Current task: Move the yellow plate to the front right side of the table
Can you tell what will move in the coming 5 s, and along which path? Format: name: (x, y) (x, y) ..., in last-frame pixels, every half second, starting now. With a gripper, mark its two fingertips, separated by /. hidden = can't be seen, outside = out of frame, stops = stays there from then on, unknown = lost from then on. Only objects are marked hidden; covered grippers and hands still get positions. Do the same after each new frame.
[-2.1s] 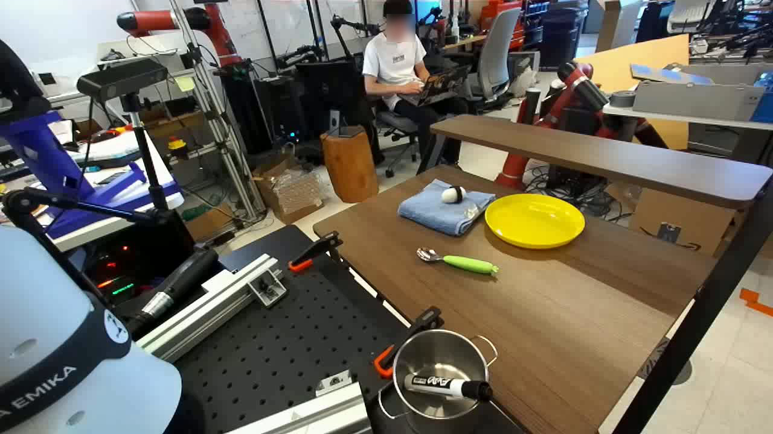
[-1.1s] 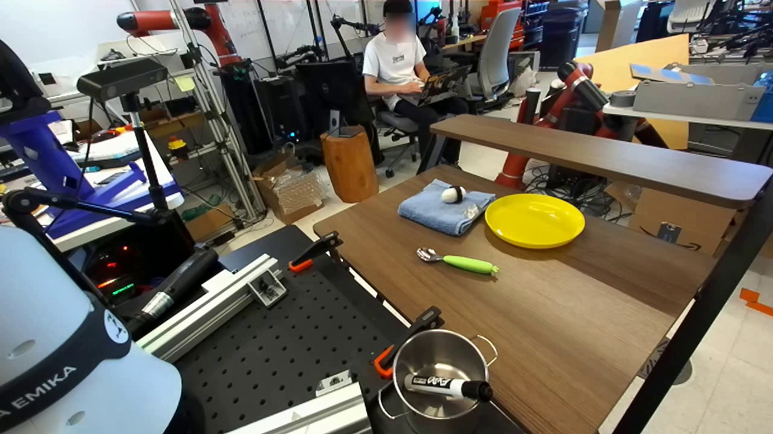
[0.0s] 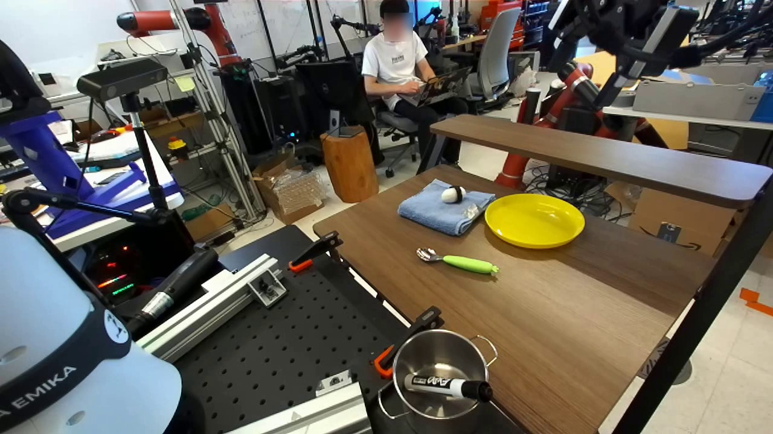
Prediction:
yellow plate: (535, 221) (535, 221) (535, 221) (535, 221) (535, 221) (539, 223) (562, 217) (564, 215) (564, 218) (546, 231) (546, 239)
gripper: (601, 105)/(557, 75) (595, 151)/(563, 122) (593, 198)/(566, 171) (587, 232)/(562, 207) (583, 254)/(560, 228) (582, 253)/(571, 242) (583, 242)/(582, 240) (588, 238)/(586, 236) (594, 238)/(592, 236) (579, 249)/(577, 247) (593, 264)/(591, 262)

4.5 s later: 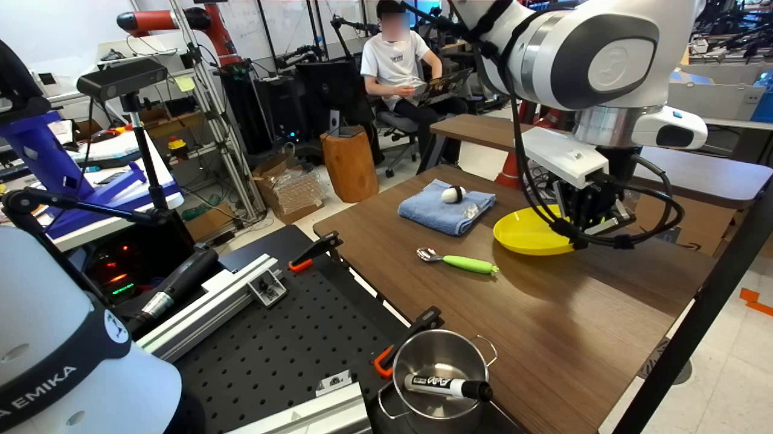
yellow plate: (546, 230) (546, 239) (547, 247) (547, 254) (547, 254) (549, 253) (554, 250) (560, 247) (560, 228) (550, 196) (535, 212)
gripper: (579, 248)/(577, 246) (592, 262)/(589, 260) (593, 279)/(584, 271) (597, 294)/(562, 260) (607, 297)/(563, 256) (601, 293)/(576, 268) (592, 283)/(589, 281) (596, 277)/(594, 275) (608, 246)/(606, 245) (596, 212)/(594, 210) (578, 231)/(576, 229)

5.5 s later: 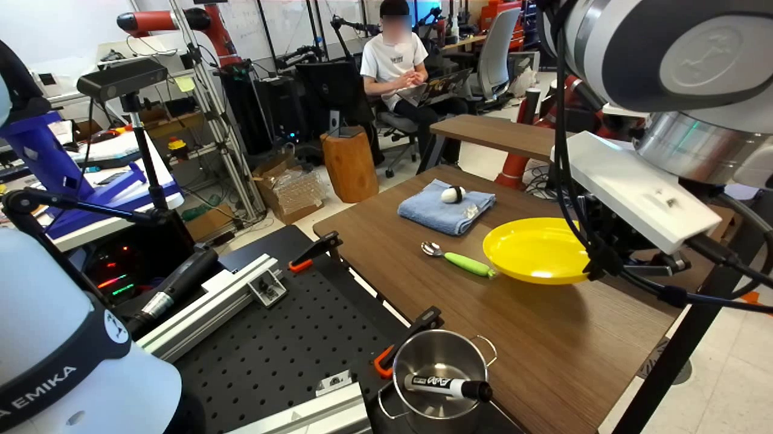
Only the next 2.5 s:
yellow plate: (547, 251) (557, 278) (570, 286) stops
gripper: (593, 278)/(591, 276) (597, 311)/(595, 308) (608, 332)/(606, 329) (629, 341)/(607, 314) (661, 347)/(611, 289) (696, 312)/(637, 253)

